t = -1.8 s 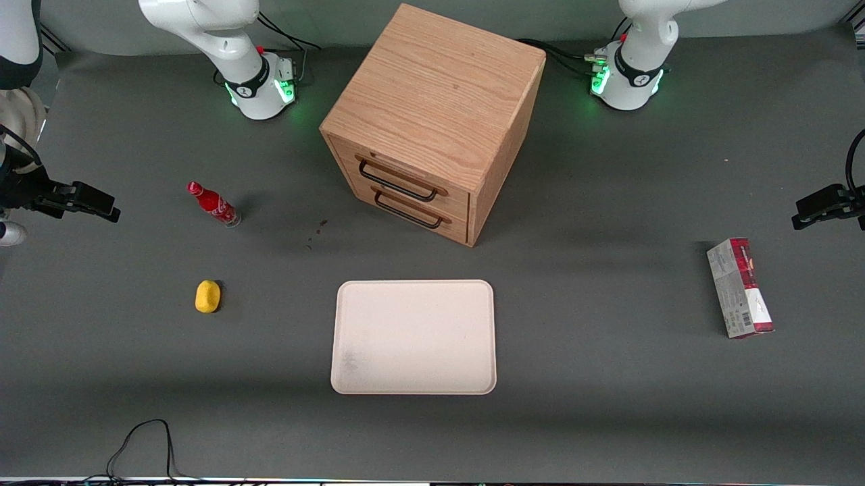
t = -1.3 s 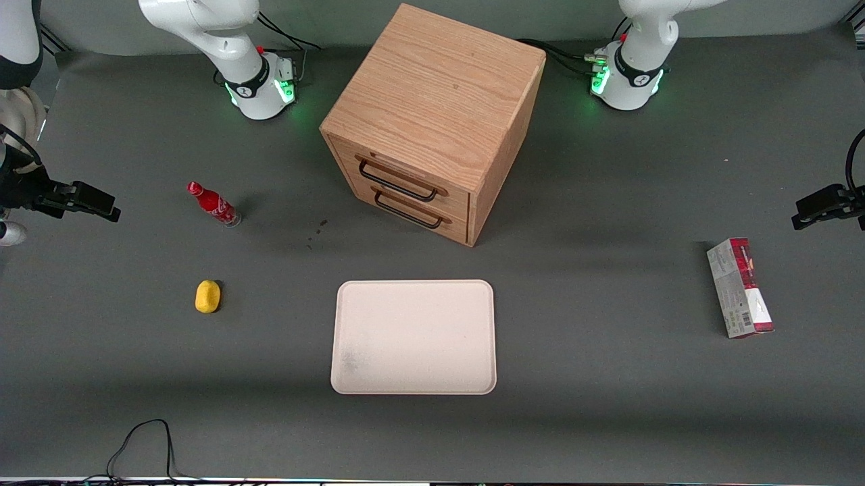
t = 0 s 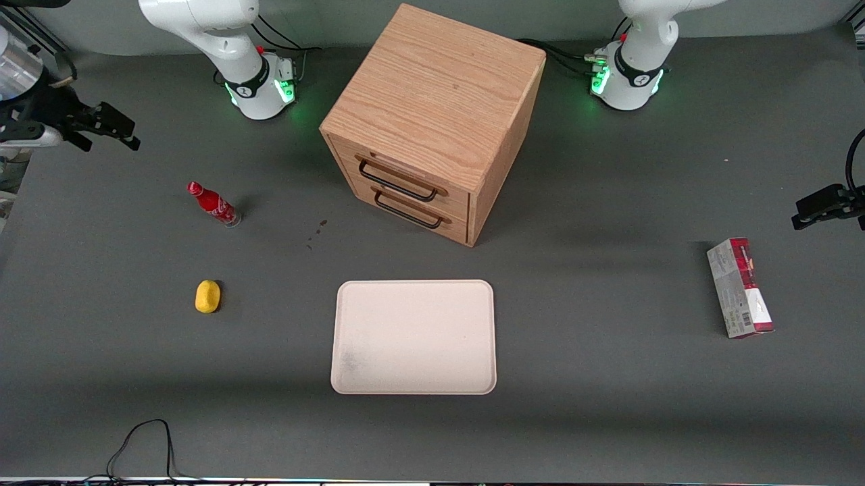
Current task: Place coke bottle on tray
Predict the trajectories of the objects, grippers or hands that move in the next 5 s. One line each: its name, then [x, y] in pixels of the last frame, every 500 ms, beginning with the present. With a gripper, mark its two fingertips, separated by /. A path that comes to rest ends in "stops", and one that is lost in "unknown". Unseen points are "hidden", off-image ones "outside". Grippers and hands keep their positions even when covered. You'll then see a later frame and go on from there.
red coke bottle: [214, 204] [214, 204] [214, 204] [214, 204] [214, 204] [214, 204] [202, 201] [182, 197] [153, 188] [123, 193] [136, 225]
gripper: [87, 146]/[132, 146] [109, 149]/[152, 147] [148, 177]/[187, 175] [164, 189]/[201, 188] [172, 187]/[207, 186] [174, 189]/[209, 189] [187, 191]/[201, 191] [183, 190]/[195, 190] [115, 170]/[130, 170] [46, 143]/[64, 143] [92, 213]/[111, 209]

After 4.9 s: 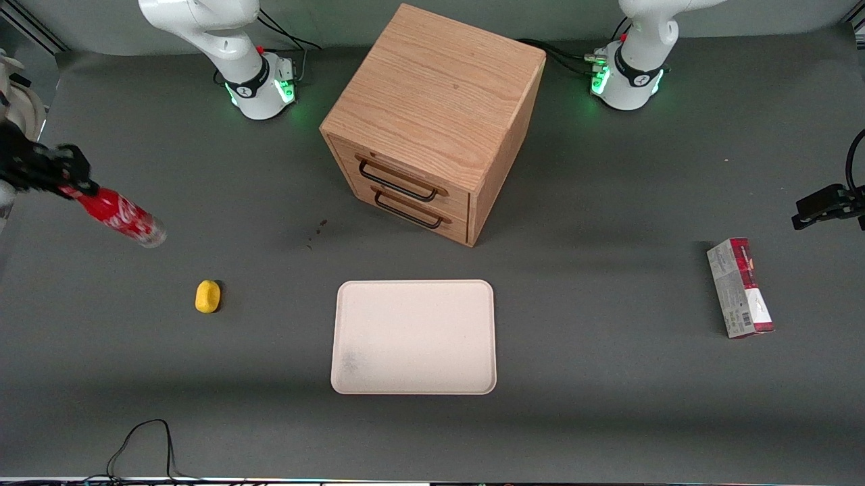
red coke bottle: [119, 215] [204, 267] [277, 304] [316, 312] [337, 332] [350, 344] stops
gripper: [75, 193]/[94, 191] [162, 279]/[180, 274] [249, 289]/[266, 283] [284, 296]/[300, 291] [313, 326]/[327, 321] [324, 337]/[338, 333] [322, 340]/[343, 332] [296, 332]/[338, 319] [226, 281]/[277, 271] [145, 249]/[198, 244] [95, 227]/[148, 226]

